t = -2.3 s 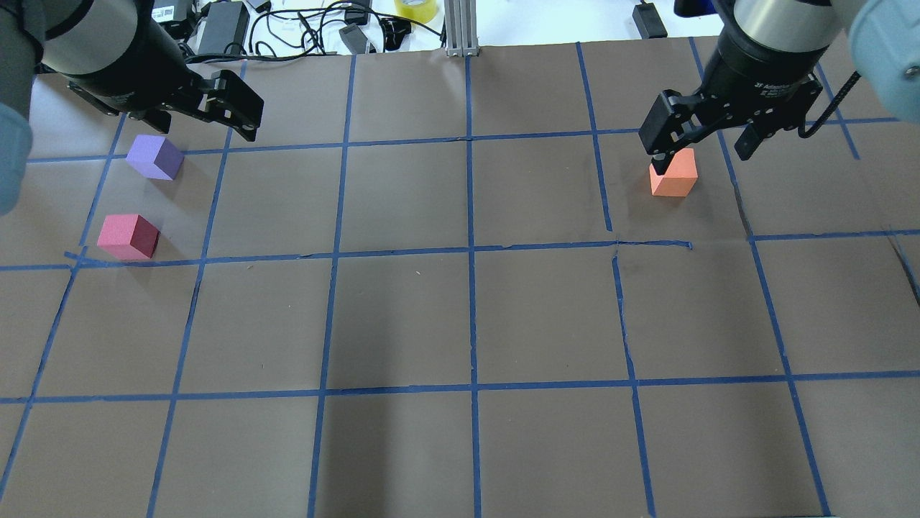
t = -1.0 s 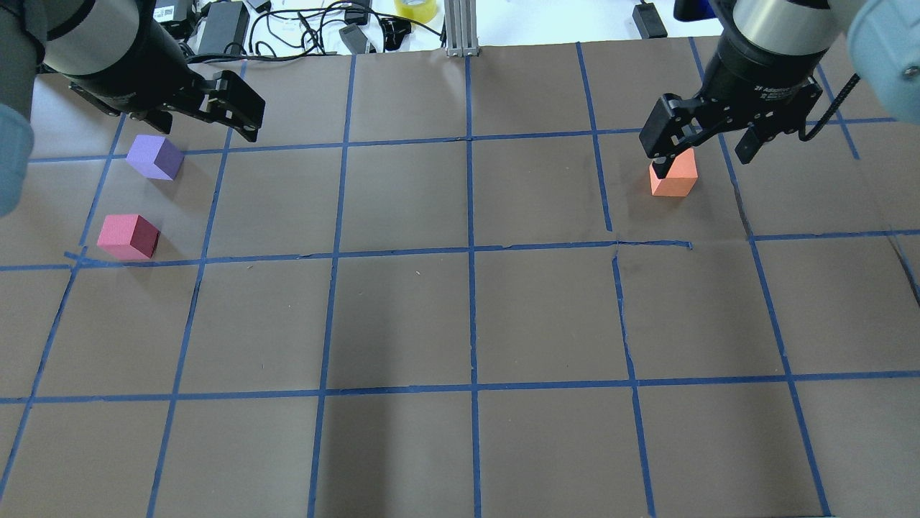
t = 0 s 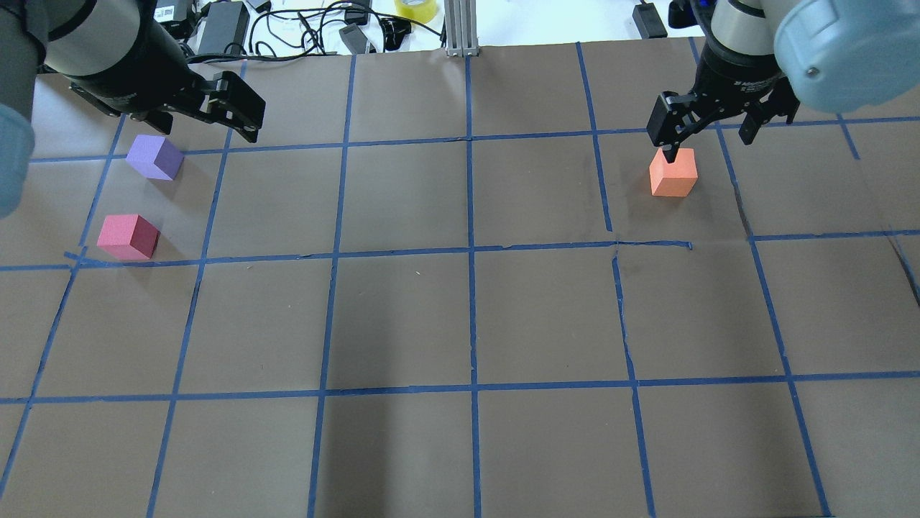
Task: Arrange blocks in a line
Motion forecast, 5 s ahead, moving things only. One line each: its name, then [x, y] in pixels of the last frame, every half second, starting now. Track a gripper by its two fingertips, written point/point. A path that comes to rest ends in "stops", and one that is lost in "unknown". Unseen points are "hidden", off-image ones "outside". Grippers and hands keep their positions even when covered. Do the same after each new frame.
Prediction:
orange block: [673, 173] [673, 173] [673, 173] [673, 173] [673, 173] [671, 169] [643, 162] [555, 162] [495, 173] [436, 185] [434, 186]
robot's right gripper: [673, 156]/[744, 139] [680, 131]/[743, 120] [665, 135]/[718, 131] [656, 148]/[706, 146] [655, 159]/[704, 160] [657, 169]/[695, 171] [639, 156]/[670, 157] [533, 157]/[564, 158] [453, 173]/[482, 174] [425, 185]/[454, 187] [414, 175]/[462, 178]

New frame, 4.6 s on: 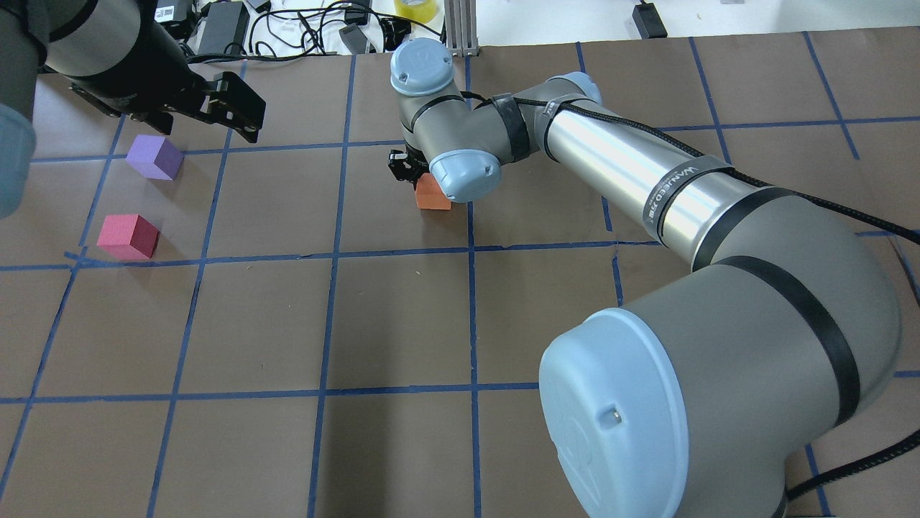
orange block: [434, 186] [434, 186] [434, 186] [434, 186] [434, 186] [434, 186] [434, 186] [430, 177] [324, 163] [204, 149] [142, 163]
robot's left gripper: [175, 128]/[253, 134] [176, 125]/[254, 131] [205, 84]/[277, 82] [293, 97]/[353, 91] [369, 133]/[419, 126] [400, 159]/[447, 154] [409, 178]/[455, 173] [421, 172]/[448, 169] [335, 147]/[362, 141] [199, 136]/[223, 136] [115, 154]/[137, 156]
robot's right gripper: [422, 184]/[455, 186] [417, 166]/[466, 169] [483, 119]/[541, 121] [576, 126]/[642, 123] [625, 147]/[696, 145] [624, 154]/[697, 153] [622, 160]/[696, 159] stops

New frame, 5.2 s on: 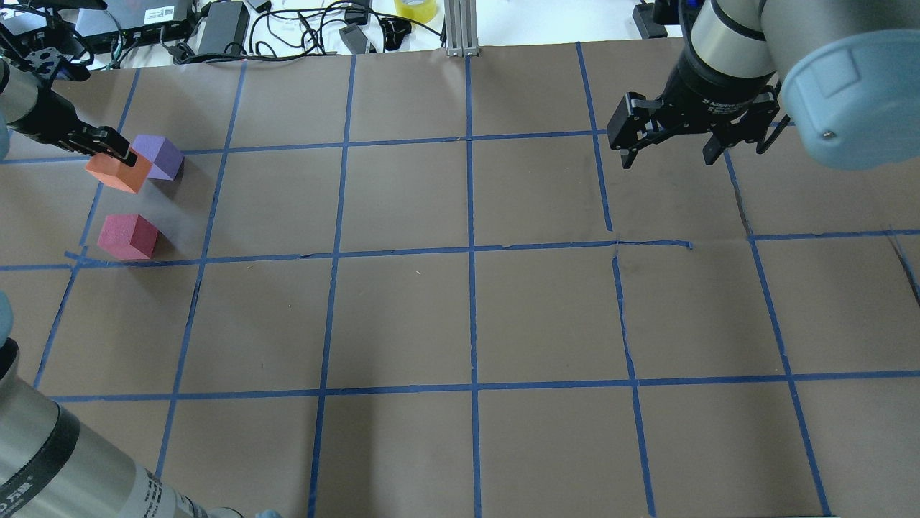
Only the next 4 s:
orange block: [118, 168] [128, 178] [128, 183] [131, 191] stops
robot's left gripper: [111, 158]/[133, 160] [121, 167]/[141, 168] [122, 174]/[142, 174] [121, 185]/[141, 185] [129, 192]/[148, 191] [125, 186]/[148, 186] [79, 149]/[126, 153] [102, 108]/[168, 102] [211, 135]/[287, 126]

